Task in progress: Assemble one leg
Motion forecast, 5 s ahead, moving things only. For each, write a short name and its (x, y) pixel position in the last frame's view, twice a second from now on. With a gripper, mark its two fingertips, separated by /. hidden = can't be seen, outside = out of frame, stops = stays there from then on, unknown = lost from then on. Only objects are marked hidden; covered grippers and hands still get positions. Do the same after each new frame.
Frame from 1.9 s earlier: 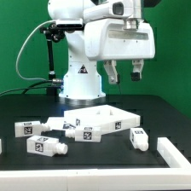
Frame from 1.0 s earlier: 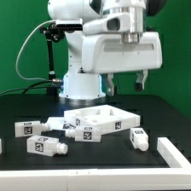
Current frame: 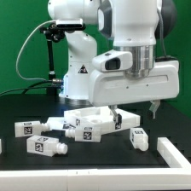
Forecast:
white table leg: (139, 139) (139, 139) (141, 138) (146, 135) (155, 133) (154, 132) (152, 132) stops
gripper: (121, 123)/(148, 119) (120, 128)/(147, 124) (125, 139)/(151, 136) (139, 135)/(150, 134) (152, 132)/(163, 131) (132, 119)/(152, 116) (120, 114)/(145, 110) (90, 108)/(114, 104) (86, 110)/(109, 106) (63, 121)/(83, 116) (68, 128)/(88, 123)

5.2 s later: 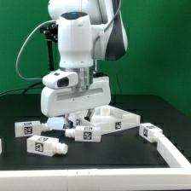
white square tabletop: (102, 119) (101, 115) (116, 101) (125, 118) (125, 121) (122, 133) (122, 140) (127, 154) (130, 156) (131, 158) (131, 158)
gripper: (71, 127)/(85, 124) (77, 120)/(78, 120) (86, 103)/(88, 103) (85, 120)/(88, 120) (85, 121)/(88, 121) (78, 137)/(80, 137) (79, 138)/(81, 138) (86, 158)/(88, 157) (88, 160)/(90, 160) (77, 149)/(92, 148) (60, 125)/(92, 123)

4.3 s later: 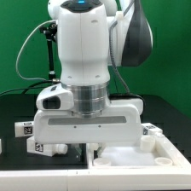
gripper: (87, 160)/(90, 160) (60, 123)/(90, 121) (60, 126)/(92, 123) (42, 119)/(70, 118) (34, 118)/(61, 116) (26, 112)/(50, 112) (14, 109)/(26, 116) (18, 112)/(27, 118) (15, 113)/(18, 120) (17, 122)/(19, 131) (21, 125)/(22, 132)

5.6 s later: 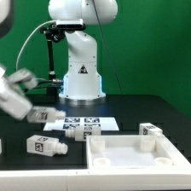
white table leg: (46, 115) (53, 114) (81, 109) (100, 115) (123, 119) (147, 122) (152, 123) (160, 129) (166, 135) (168, 140) (168, 143)
gripper: (35, 113)/(38, 116) (44, 109)/(47, 111) (74, 101)/(81, 102) (93, 107)/(103, 108) (130, 107)/(144, 108) (145, 113)/(160, 115) (147, 111)/(163, 113) (164, 113)/(181, 115) (159, 122)/(176, 124) (162, 128)/(178, 130) (162, 132)/(178, 134)

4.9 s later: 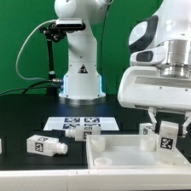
gripper: (162, 132)/(179, 134) (157, 131)/(181, 134) (136, 116)/(174, 120) (137, 113)/(176, 115) (140, 114)/(179, 116) (146, 133)/(184, 136) (150, 135)/(173, 137) (153, 135)/(168, 138) (160, 134)/(164, 138) (156, 133)/(168, 139) (158, 131)/(188, 137)

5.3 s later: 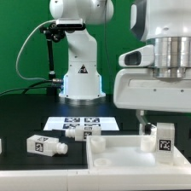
gripper: (148, 135)/(185, 137) (155, 137)/(176, 138) (158, 136)/(170, 140) (168, 136)/(170, 140) (159, 138)/(180, 143) (159, 140)/(189, 143) (147, 141)/(185, 140) (154, 140)/(173, 141) (155, 138)/(164, 143) (156, 138)/(161, 142) (145, 137)/(175, 141)

